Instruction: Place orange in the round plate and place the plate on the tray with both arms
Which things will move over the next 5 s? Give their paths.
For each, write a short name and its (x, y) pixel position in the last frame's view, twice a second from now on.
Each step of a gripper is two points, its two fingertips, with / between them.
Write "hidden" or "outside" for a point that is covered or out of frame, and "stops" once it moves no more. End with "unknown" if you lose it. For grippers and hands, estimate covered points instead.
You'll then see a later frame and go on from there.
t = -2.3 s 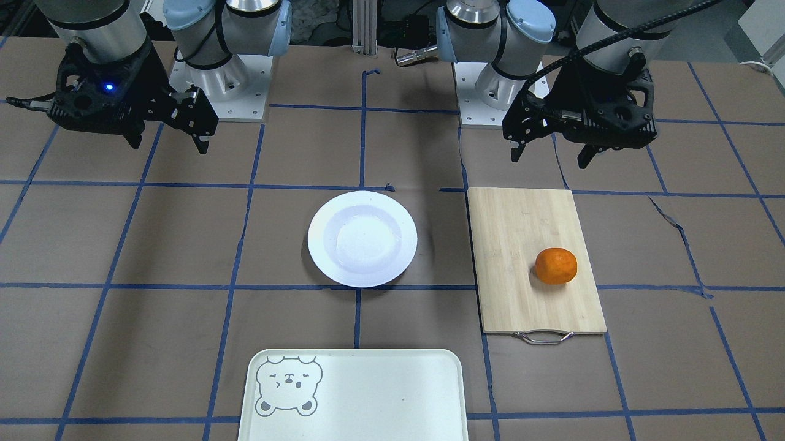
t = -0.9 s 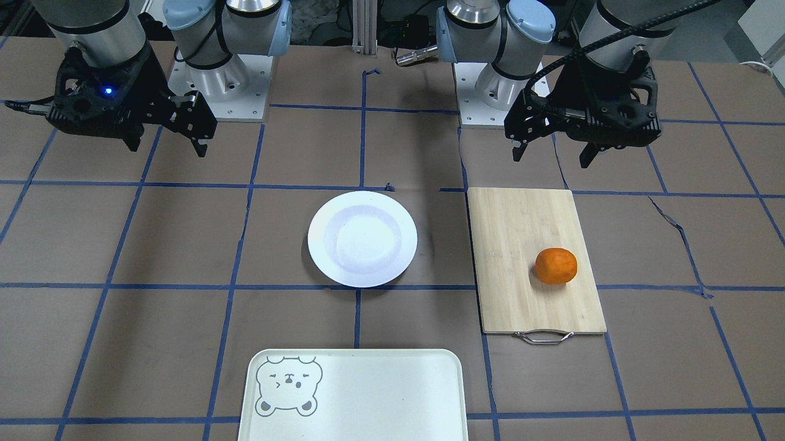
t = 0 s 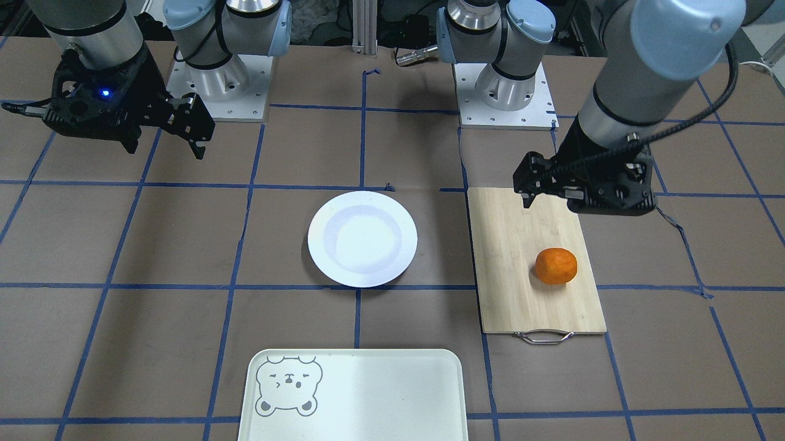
orange: (556, 266) (556, 267) (552, 266) (540, 264) (529, 262) (440, 243) (394, 235) (381, 236) (367, 236) stops
robot's left gripper: (586, 204)/(528, 202) (594, 259)/(545, 261) (581, 267)/(540, 266) (573, 264)/(541, 263) (544, 264)/(512, 267) (457, 245)/(423, 248) (395, 229)/(361, 227) (386, 235)/(353, 232) (395, 243)/(351, 240) (463, 232)/(409, 231) (509, 185)/(450, 186)
robot's right gripper: (201, 156)/(139, 151) (200, 157)/(139, 151) (200, 158)/(138, 152) (201, 156)/(140, 150) (201, 156)/(140, 150) (200, 157)/(139, 151) (199, 158)/(138, 152) (199, 158)/(138, 152) (200, 162)/(139, 156) (204, 181)/(145, 175) (236, 223)/(185, 223)

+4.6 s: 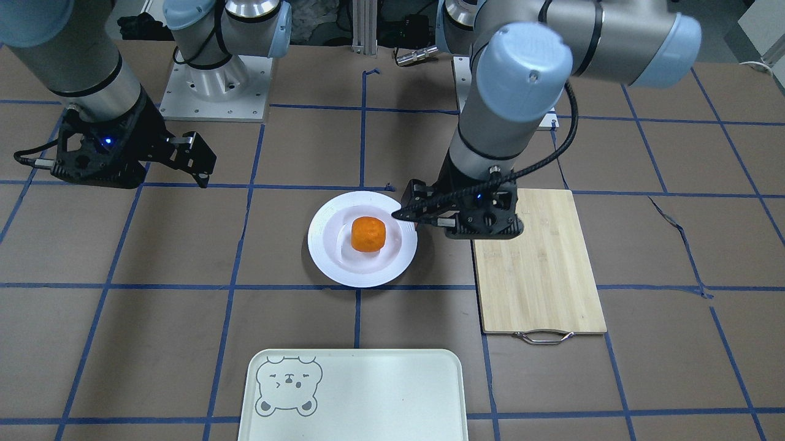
orange: (368, 234) (368, 234) (368, 234) (368, 234) (368, 234) (368, 234) (368, 234) (369, 236) (372, 240) (374, 248) (371, 254)
white round plate: (362, 239) (362, 239) (362, 239) (362, 239) (362, 239) (362, 239) (362, 239) (362, 240) (364, 243) (364, 253) (361, 268)
robot's left gripper: (474, 225)/(419, 224) (510, 183)/(451, 183) (512, 179)/(453, 179) (517, 169)/(458, 170) (543, 168)/(485, 172) (543, 151)/(486, 155) (547, 151)/(489, 154) stops
robot's right gripper: (206, 186)/(149, 181) (243, 229)/(194, 229) (289, 260)/(250, 264) (317, 274)/(284, 281) (334, 267)/(302, 277) (339, 259)/(308, 271) (349, 252)/(320, 266) (350, 252)/(324, 265) (339, 260)/(334, 263) (336, 268)/(333, 270) (333, 277)/(330, 279)

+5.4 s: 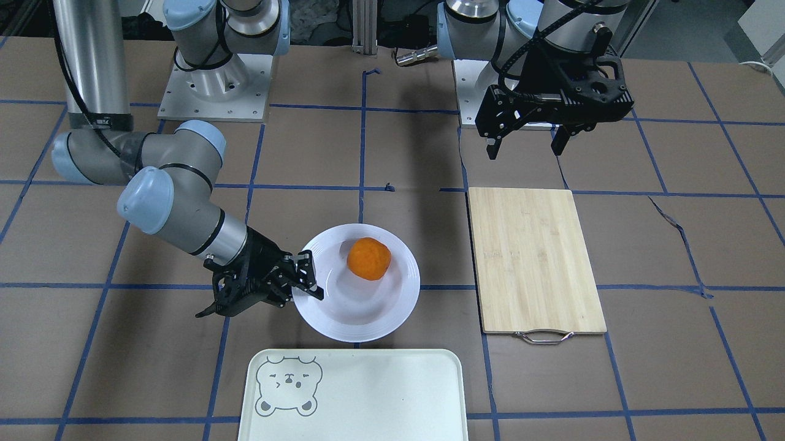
orange: (368, 258) (371, 318) (367, 370) (347, 401) (328, 431) (338, 427) (350, 419) (367, 403) (373, 401) stops
white round plate: (357, 282) (356, 335) (354, 377) (349, 388) (343, 399) stops
robot's right gripper: (323, 297)/(320, 299) (314, 355)/(311, 356) (316, 401)/(314, 401) (312, 418)/(309, 419) (305, 426)/(303, 427) (305, 424)/(303, 425) (309, 421)/(290, 425) (272, 390)/(223, 394) (224, 270)/(167, 268) (211, 202)/(151, 197) (206, 197)/(146, 192)

